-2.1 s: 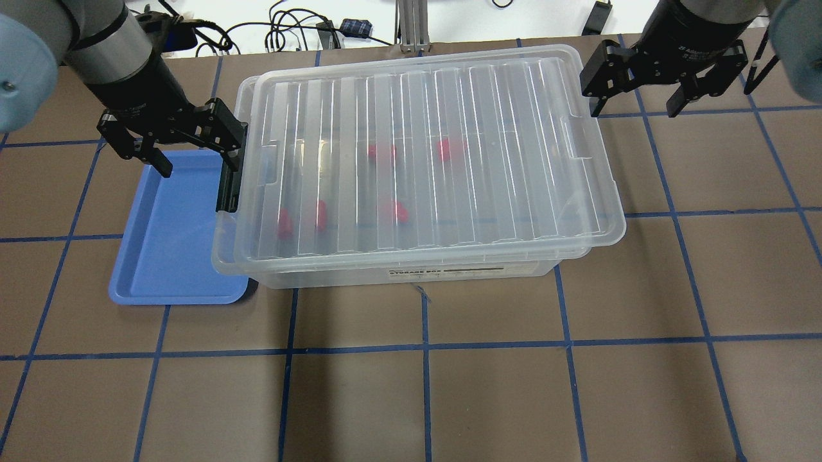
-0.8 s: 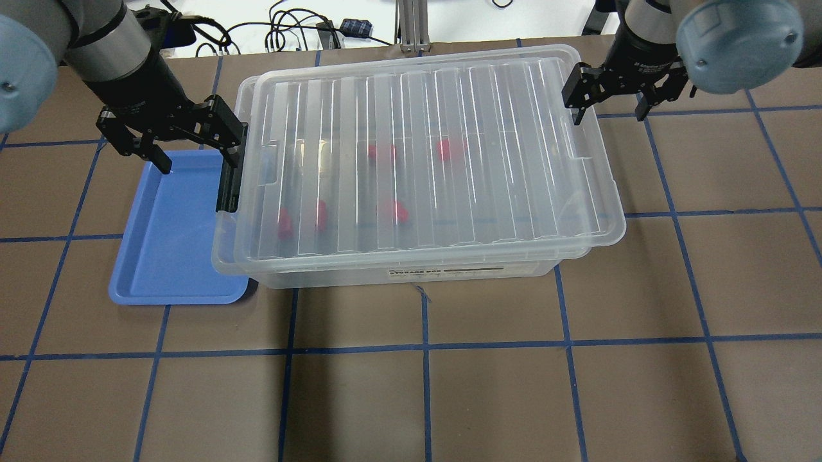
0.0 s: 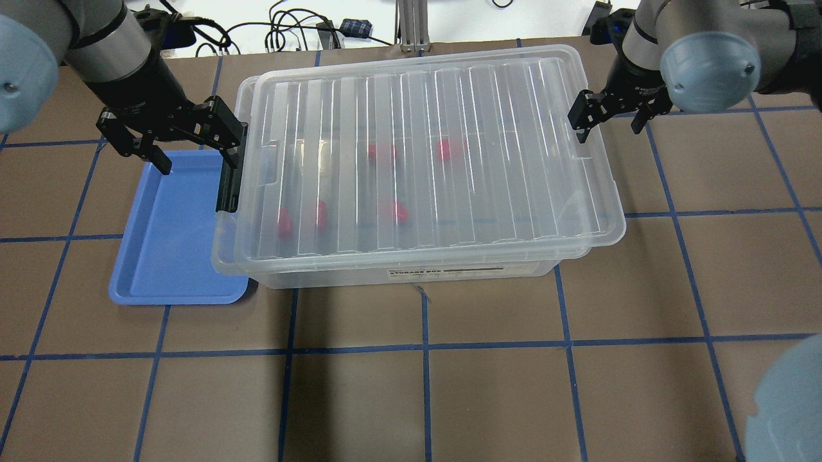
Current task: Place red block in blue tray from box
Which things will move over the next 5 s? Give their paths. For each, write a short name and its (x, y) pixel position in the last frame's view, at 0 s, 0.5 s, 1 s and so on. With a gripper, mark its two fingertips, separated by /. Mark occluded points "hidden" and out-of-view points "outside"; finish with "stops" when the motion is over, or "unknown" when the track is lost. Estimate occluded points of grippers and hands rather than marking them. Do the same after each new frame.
clear plastic box lid: (423, 155) (434, 154) (485, 149) (523, 149) (544, 149) stops
robot's left gripper: (173, 170)/(235, 164) (163, 170)/(225, 166) (154, 168)/(217, 164) (169, 162)/(229, 158) (207, 157)/(264, 158) (240, 171)/(288, 176) (266, 191)/(304, 196) (283, 209)/(317, 213) (292, 213)/(323, 217) (297, 215)/(327, 219) (301, 220)/(328, 224)
robot's right gripper: (583, 137)/(633, 130) (605, 132)/(655, 124) (651, 124)/(703, 118) (692, 124)/(745, 117) (715, 125)/(768, 118) (715, 106)/(771, 97) (714, 76)/(783, 70) (626, 77)/(699, 76) (570, 84)/(642, 88) stops

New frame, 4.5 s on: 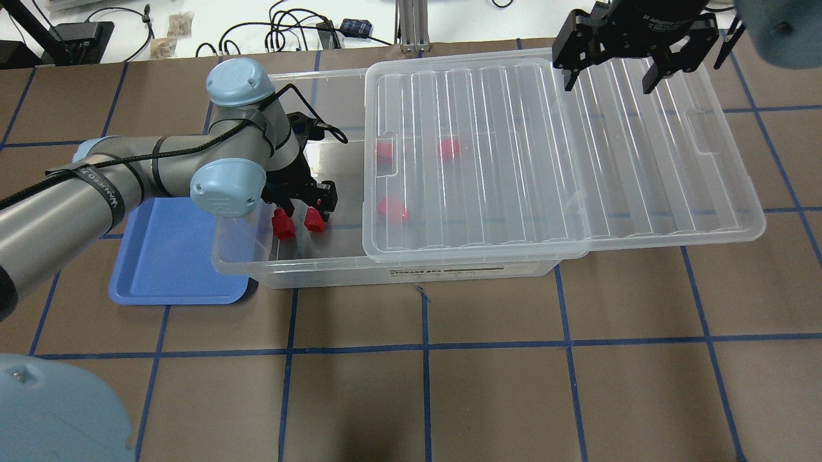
red block: (316, 216) (315, 217) (314, 218) (311, 213) (293, 192) (250, 154) (186, 135) (154, 159) (171, 194) (171, 211) (179, 216)
robot's left gripper: (297, 215)/(327, 219) (301, 220)/(328, 224) (305, 224)/(327, 226) (310, 223)/(322, 225) (302, 203)/(315, 204) (260, 154)/(276, 155) (160, 141)/(176, 139) (147, 176)/(162, 174) (171, 204)/(184, 203) (169, 218)/(181, 217) (171, 221)/(184, 220)
robot's right gripper: (570, 85)/(642, 88) (570, 87)/(642, 90) (570, 87)/(642, 90) (570, 88)/(642, 91) (570, 88)/(641, 91) (569, 88)/(641, 91) (569, 89)/(641, 92) (589, 85)/(659, 84) (724, 89)/(794, 82) (771, 117)/outside (739, 135)/(795, 132)

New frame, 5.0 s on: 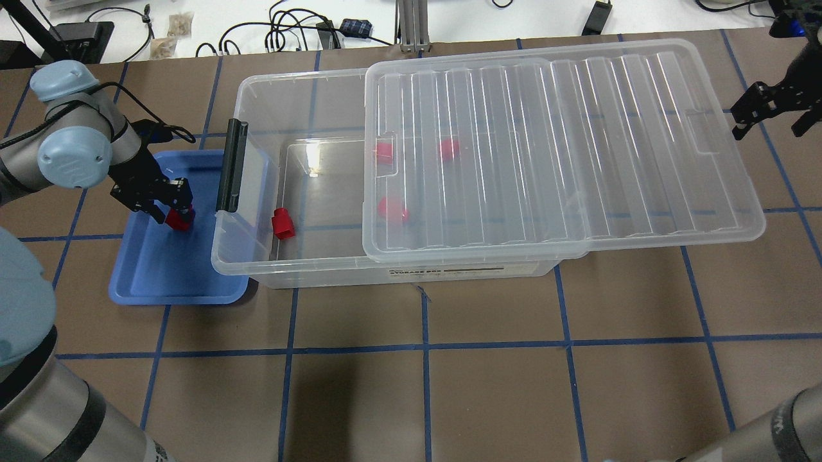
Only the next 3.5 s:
clear plastic box lid: (546, 149) (507, 151) (467, 153) (433, 155) (406, 157) stops
robot's left gripper: (170, 221)/(185, 220) (140, 199)/(182, 197) (88, 149)/(140, 146) (100, 123)/(163, 120) (152, 146)/(216, 145) (167, 151)/(231, 153) stops
robot's right gripper: (735, 136)/(790, 134) (694, 136)/(745, 136) (650, 132)/(698, 131) (601, 131)/(650, 130) (589, 117)/(639, 115) (609, 77)/(668, 74) (559, 80)/(628, 78) (539, 98)/(610, 95)

